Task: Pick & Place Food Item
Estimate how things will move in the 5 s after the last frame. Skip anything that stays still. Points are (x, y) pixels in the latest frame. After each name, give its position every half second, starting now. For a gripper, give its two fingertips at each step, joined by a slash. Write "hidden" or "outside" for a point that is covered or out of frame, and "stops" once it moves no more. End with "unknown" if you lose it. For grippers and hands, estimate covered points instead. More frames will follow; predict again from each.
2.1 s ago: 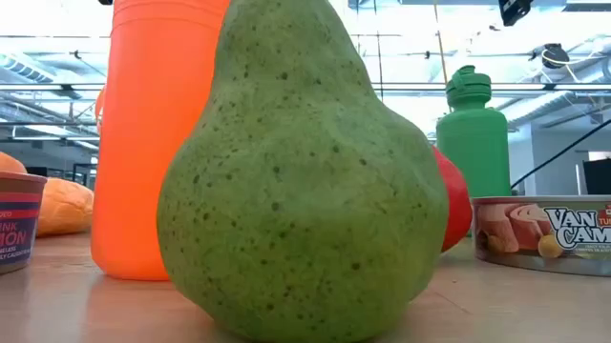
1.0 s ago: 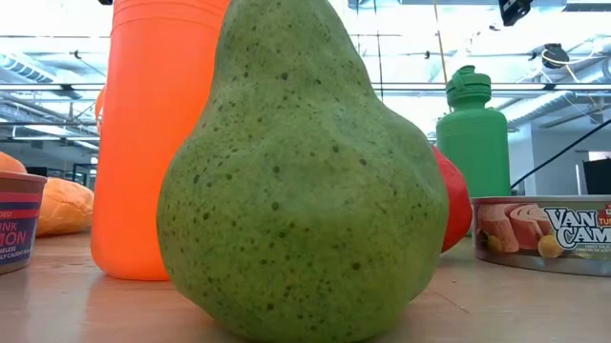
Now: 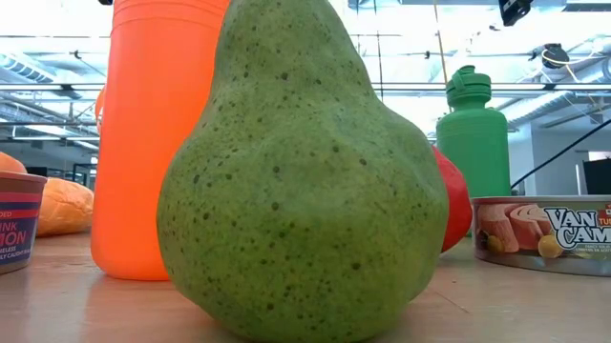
left gripper: outside outside outside outside outside outside outside outside outside (163, 40)/(147, 20) (145, 40)/(132, 17)

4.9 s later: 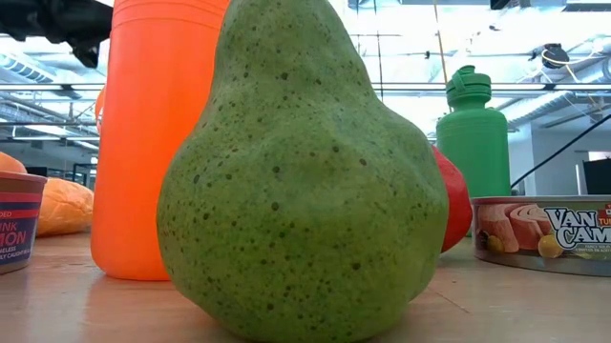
green water bottle: (474, 159) (474, 159) (474, 159) (474, 159) (474, 159) (474, 159) (470, 150) (438, 100) (373, 34) (355, 91) (375, 126)
right gripper: outside outside (459, 19)/(468, 0) (430, 39)/(447, 15) (440, 77)/(453, 43) (475, 87)/(454, 63) (470, 76)/(458, 54) (465, 39)/(470, 23) outside (373, 21)/(380, 19) (384, 64)/(394, 63)

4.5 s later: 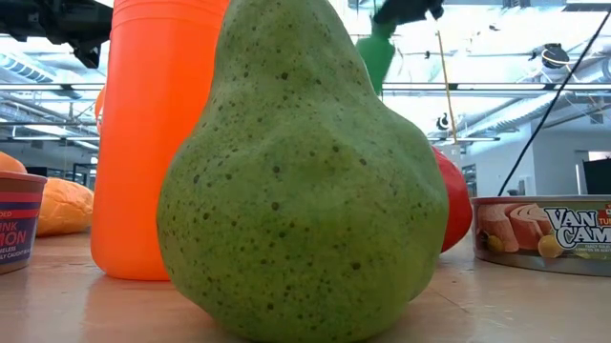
green water bottle: (355, 91) (375, 126) (395, 161) (404, 168) stops
left gripper: (145, 40)/(132, 17) (145, 40)/(132, 17) (145, 40)/(132, 17) (145, 40)/(132, 17) (145, 40)/(132, 17) (151, 38)/(138, 14) (159, 35)/(145, 9) outside outside outside outside
right gripper: (373, 21)/(380, 19) (384, 64)/(394, 63) (395, 107)/(409, 107) (397, 116)/(418, 121) (416, 89)/(412, 80) (427, 71)/(426, 53) (435, 56)/(445, 31) (439, 53)/(456, 26) stops

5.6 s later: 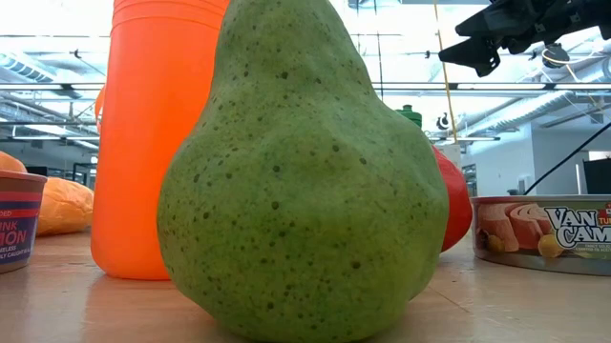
orange water bottle: (164, 129) (164, 129) (222, 71) (284, 9) hidden hidden hidden hidden hidden hidden hidden
left gripper: outside outside outside outside outside (286, 81)/(305, 81) (286, 94)/(305, 94) (286, 109)/(305, 109) (282, 110)/(310, 110) (272, 86)/(320, 86) outside
right gripper: (439, 55)/(455, 30) (439, 55)/(455, 30) (439, 56)/(455, 30) (438, 56)/(454, 30) (438, 56)/(454, 31) (436, 62)/(451, 36) (435, 62)/(451, 36) (435, 62)/(451, 36) (435, 62)/(451, 36) (440, 71)/(456, 47) (454, 89)/(469, 61)

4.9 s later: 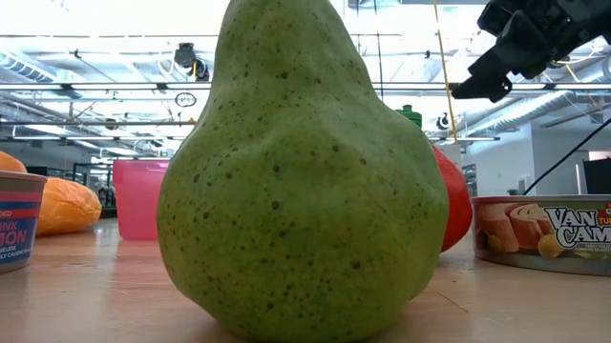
left gripper: outside (277, 29)/(296, 11) (277, 29)/(296, 11) (281, 55)/(300, 34) (282, 62)/(301, 40) stops
right gripper: (452, 93)/(469, 70) (466, 61)/(468, 5) outside outside outside outside outside outside outside outside outside

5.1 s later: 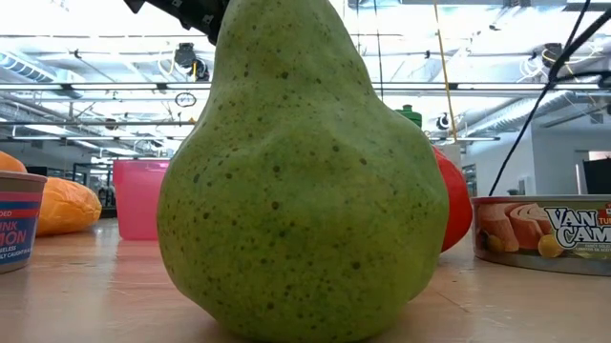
round green fruit: hidden hidden hidden (435, 76) (396, 55) (391, 23) (384, 14) (372, 8) (358, 0) stops
left gripper: (282, 62)/(301, 40) (288, 55)/(306, 33) (295, 48)/(311, 25) (303, 42)/(319, 18) (317, 35)/(337, 11) (327, 26)/(349, 15) (332, 11)/(352, 2) (329, 10)/(339, 0) outside outside outside
right gripper: outside outside outside (434, 98)/(447, 48) (381, 87)/(402, 25) (373, 44)/(399, 6) (366, 31)/(394, 3) (354, 23)/(382, 2) (339, 6)/(365, 0) (335, 10)/(365, 0) (334, 19)/(368, 0)

